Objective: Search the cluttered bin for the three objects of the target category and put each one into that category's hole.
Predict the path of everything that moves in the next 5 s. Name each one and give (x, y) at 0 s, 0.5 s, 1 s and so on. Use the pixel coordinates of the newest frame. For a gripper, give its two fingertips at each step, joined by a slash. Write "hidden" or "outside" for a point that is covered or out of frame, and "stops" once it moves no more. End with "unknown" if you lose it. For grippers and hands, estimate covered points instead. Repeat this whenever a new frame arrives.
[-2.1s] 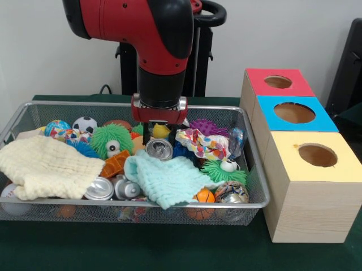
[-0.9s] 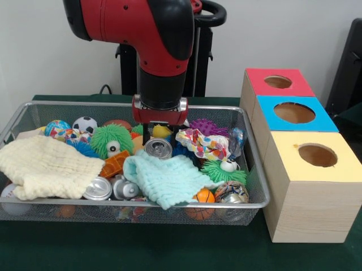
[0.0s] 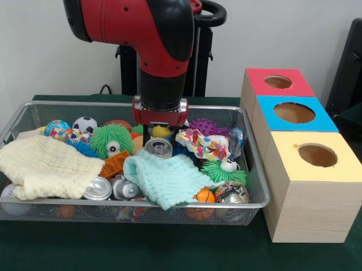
silver drink can: (159, 151) (161, 155) (164, 157) (164, 157) (163, 158) (163, 159) stops
gripper: (168, 149)/(148, 148) (169, 154)/(149, 153) (172, 156)/(153, 156) (171, 157)/(151, 157) (169, 157)/(151, 157) (168, 158)/(152, 158) (167, 159)/(153, 159) (166, 159)/(155, 159) (161, 159)/(159, 159) stops

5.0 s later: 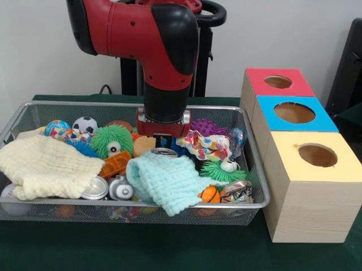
silver drink can: (163, 161) (163, 161) (163, 161) (163, 157) (162, 154) (161, 151) stops
gripper: (160, 159)/(160, 159) (159, 159)/(159, 159) (159, 158)/(159, 158) (158, 154)/(158, 154) (158, 147)/(158, 147) (157, 144)/(157, 144) (158, 143)/(158, 143) (160, 139)/(160, 139) (161, 134)/(161, 134) (163, 130)/(163, 130) (167, 130)/(161, 130)

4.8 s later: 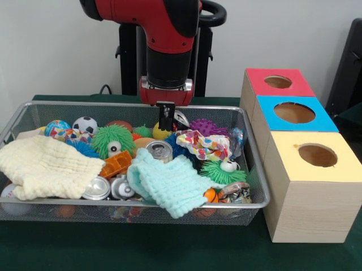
silver drink can: (159, 153) (159, 153) (159, 153) (159, 153) (159, 153) (159, 153) (158, 153) (158, 153) (157, 154) (158, 158) (161, 162)
gripper: (164, 130)/(164, 130) (173, 130)/(154, 130) (173, 130)/(154, 129) (173, 130)/(154, 130) (177, 137)/(158, 137) (176, 146)/(157, 146) (172, 149)/(152, 149) (169, 150)/(149, 149) (167, 150)/(147, 149) (164, 157)/(143, 156) (167, 162)/(146, 161)

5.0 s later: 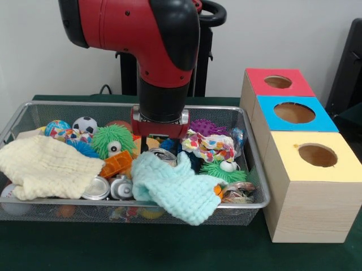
gripper: (167, 162)/(146, 161) (163, 167)/(157, 167) (160, 167)/(160, 167) (160, 167)/(160, 167) (160, 163)/(160, 163) (162, 154)/(162, 154) (165, 150)/(164, 150) (175, 147)/(155, 147) (175, 152)/(155, 152) (174, 155)/(154, 155) (170, 166)/(150, 165)

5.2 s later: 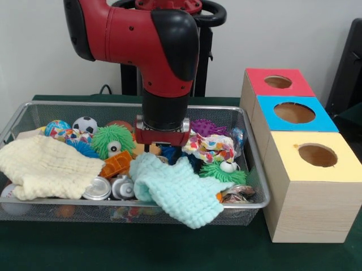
gripper: (169, 169)/(149, 168) (167, 173)/(147, 173) (156, 175)/(156, 175) (156, 175)/(156, 175) (156, 174)/(156, 174) (156, 171)/(156, 171) (156, 161)/(156, 161) (150, 152)/(150, 152) (149, 148)/(149, 148) (152, 144)/(152, 144) (154, 145)/(154, 145)

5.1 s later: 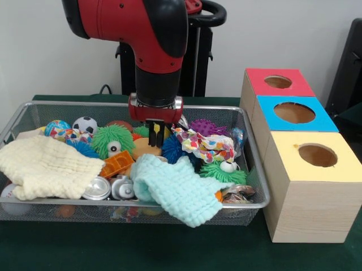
gripper: (154, 146)/(154, 146) (152, 150)/(152, 150) (153, 150)/(151, 150) (162, 150)/(143, 150) (162, 151)/(143, 150) (167, 154)/(147, 154) (170, 165)/(150, 165) (168, 173)/(148, 172) (167, 175)/(147, 175) (168, 176)/(148, 176) (168, 181)/(148, 181)

